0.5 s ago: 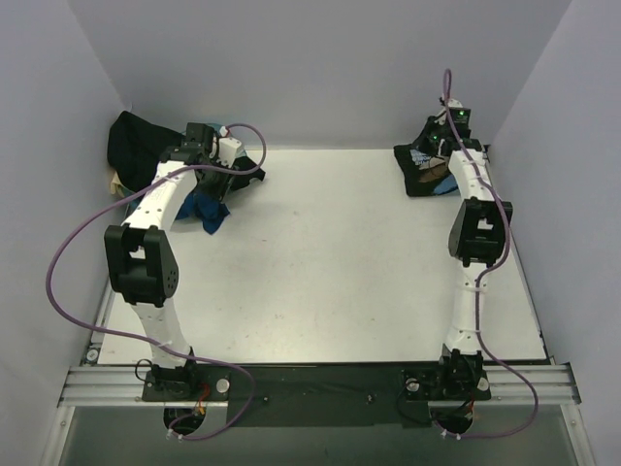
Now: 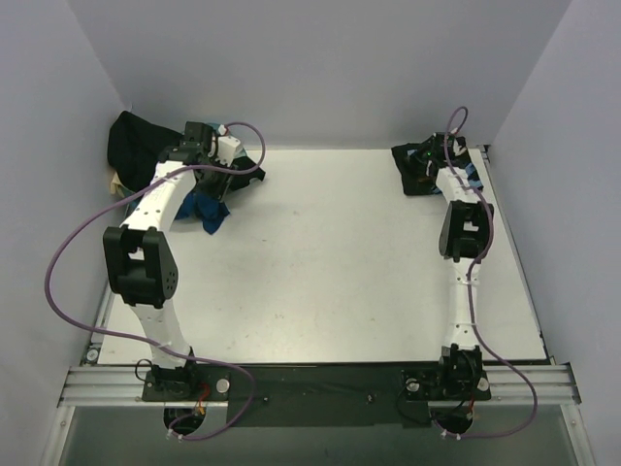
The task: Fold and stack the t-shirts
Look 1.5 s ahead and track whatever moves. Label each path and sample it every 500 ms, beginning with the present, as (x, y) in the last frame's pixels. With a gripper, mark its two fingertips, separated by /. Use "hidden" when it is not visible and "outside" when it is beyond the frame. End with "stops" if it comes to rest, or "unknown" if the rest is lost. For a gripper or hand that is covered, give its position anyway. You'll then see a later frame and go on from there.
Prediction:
robot's left gripper: (211, 194)/(223, 199) (207, 188)/(221, 195) (197, 222)/(224, 232) (196, 252)/(223, 258)
robot's right gripper: (401, 160)/(402, 161) (411, 136)/(414, 143) (403, 177)/(434, 184) (396, 251)/(428, 256)

